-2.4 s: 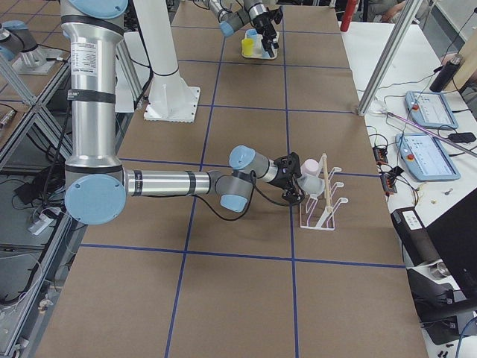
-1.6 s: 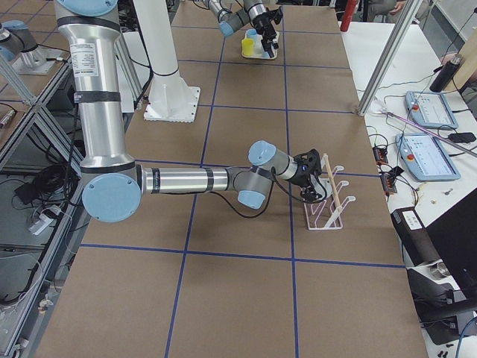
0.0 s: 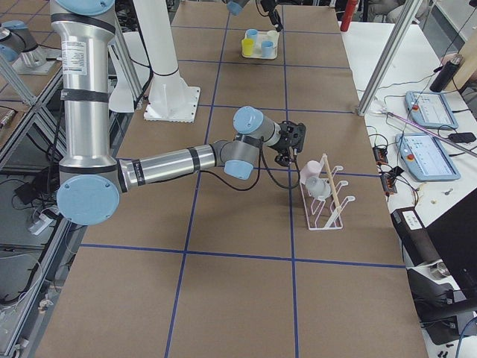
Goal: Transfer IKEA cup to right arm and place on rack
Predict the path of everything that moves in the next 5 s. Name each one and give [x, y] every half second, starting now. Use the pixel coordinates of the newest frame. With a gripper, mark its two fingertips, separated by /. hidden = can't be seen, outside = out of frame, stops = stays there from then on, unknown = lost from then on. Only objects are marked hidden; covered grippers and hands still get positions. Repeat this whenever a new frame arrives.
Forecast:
white cup: [273, 39] [273, 39] [273, 39] [273, 38] [273, 37] [273, 36] [279, 29] [288, 21] [282, 28] [276, 36] [271, 43]
robot's left gripper: [282, 28]/[279, 30] [280, 19]/[275, 27] [276, 22]/[272, 28] [275, 26]/[273, 31] [274, 29]/[273, 33] [272, 32]/[271, 32] [279, 18]/[279, 18] [289, 12]/[289, 12] [286, 27]/[286, 27] [276, 43]/[276, 42] [269, 48]/[269, 48]
robot's right gripper: [298, 138]/[293, 160] [295, 135]/[290, 157] [294, 134]/[289, 157] [293, 133]/[289, 156] [293, 133]/[289, 155] [293, 133]/[288, 155] [294, 128]/[288, 150] [296, 108]/[285, 128] [292, 90]/[278, 107] [288, 63]/[272, 78] [283, 53]/[268, 67]

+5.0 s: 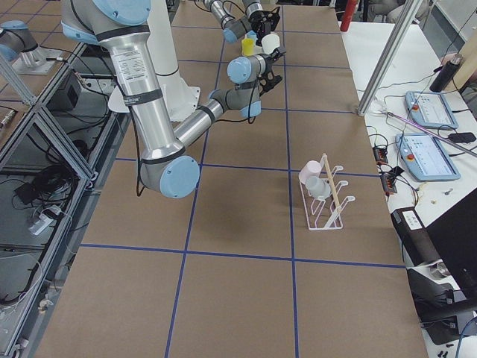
white cup: [271, 43] [271, 44] [271, 45] [271, 45] [271, 46] [272, 51] [280, 81] [287, 112] [305, 143] [321, 171] [323, 180]
robot's left gripper: [269, 48]/[269, 47] [270, 50]/[270, 50] [269, 51]/[269, 50] [269, 51]/[269, 50] [269, 52]/[270, 51] [269, 53]/[270, 49] [270, 53]/[276, 40] [275, 52]/[281, 39] [276, 53]/[282, 41] stops
robot's right gripper: [283, 53]/[268, 67] [282, 53]/[266, 65] [284, 53]/[268, 64] [284, 53]/[268, 64] [283, 53]/[267, 63] [281, 53]/[270, 61] [281, 65]/[272, 75] [292, 104]/[288, 119] [316, 136]/[314, 152] [328, 165]/[329, 181] [328, 183]/[328, 199]

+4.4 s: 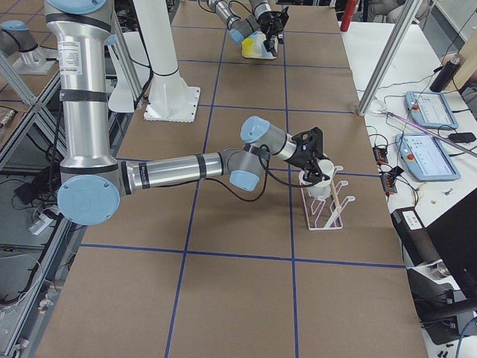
white cup: [321, 169] [323, 179] [324, 188] [325, 197] [322, 201] [322, 201] [320, 202] [318, 203] stops
robot's left gripper: [276, 54]/[282, 42] [276, 55]/[282, 44] [276, 55]/[282, 44] [277, 55]/[283, 43] [277, 54]/[283, 43] [277, 54]/[283, 43] [277, 54]/[283, 43] [277, 52]/[282, 41] [280, 41]/[280, 38] [274, 27]/[271, 32] [266, 23]/[261, 29]
robot's right gripper: [328, 161]/[328, 177] [328, 182]/[328, 198] [329, 185]/[330, 201] [332, 186]/[332, 202] [330, 189]/[331, 204] [330, 188]/[331, 203] [331, 182]/[332, 204] [325, 171]/[326, 194] [305, 158]/[305, 182] [296, 149]/[294, 172] [290, 143]/[288, 166]

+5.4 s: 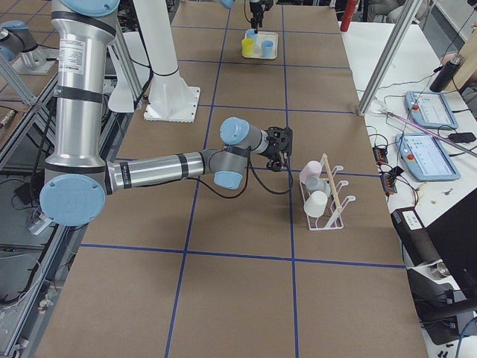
light blue cup: [252, 37] [252, 37] [252, 37] [258, 30] [267, 21] [275, 12] [276, 24] [275, 37] stops
robot's left gripper: [261, 26]/[256, 32] [255, 26]/[251, 31] [253, 27]/[250, 31] [252, 30]/[252, 30] [264, 13]/[264, 13] [275, 4]/[275, 4] [276, 16]/[276, 15] [273, 36]/[274, 36] [276, 40]/[276, 40] stops
robot's right gripper: [286, 142]/[285, 165] [286, 141]/[285, 164] [286, 142]/[285, 164] [286, 142]/[284, 164] [286, 138]/[284, 161] [286, 123]/[282, 145] [286, 100]/[277, 120] [284, 73]/[271, 92] [284, 53]/[268, 67] [285, 48]/[268, 59] [284, 48]/[268, 59]

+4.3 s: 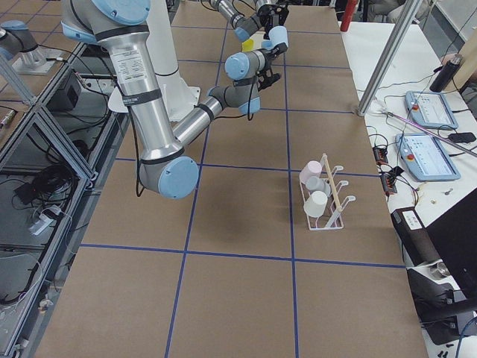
light blue cup: [278, 37] [276, 38] [275, 39] [274, 41] [273, 43] [281, 60] [290, 76] [307, 96] [337, 121] [345, 142] [345, 158]
robot's left gripper: [276, 41]/[276, 40] [274, 42]/[274, 41] [272, 43]/[272, 43] [271, 46]/[271, 46] [270, 47]/[271, 46] [268, 51]/[273, 39] [273, 48]/[279, 35] [274, 50]/[279, 37] [274, 52]/[279, 40] stops
robot's right gripper: [285, 49]/[268, 61] [285, 48]/[268, 59] [284, 48]/[267, 58] [283, 47]/[266, 57] [282, 47]/[268, 56] [281, 47]/[269, 55] [286, 62]/[279, 75] [312, 91]/[310, 107] [345, 115]/[344, 129] [355, 133]/[355, 146] [350, 151]/[350, 164]

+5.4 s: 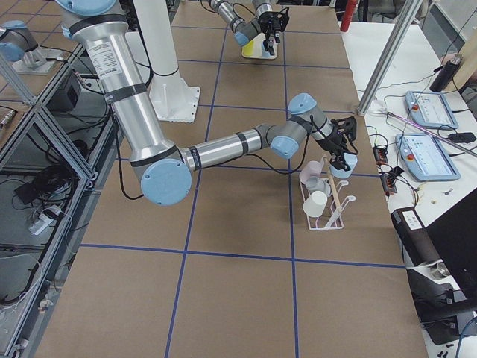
light blue cup: [343, 165] [342, 164] [340, 168] [338, 172] stops
robot's left gripper: [273, 53]/[278, 41] [273, 53]/[278, 41] [274, 52]/[279, 40] [280, 48]/[283, 37] [284, 35]/[284, 30] [282, 28]/[279, 28] [273, 22]/[271, 26] [259, 30]/[256, 33] [251, 38]/[249, 41] stops
robot's right gripper: [349, 156]/[348, 169] [348, 154]/[348, 167] [345, 153]/[344, 171] [345, 147]/[344, 165] [328, 138]/[328, 157] [311, 130]/[308, 151] [307, 128]/[303, 149] [302, 124]/[297, 145] stops

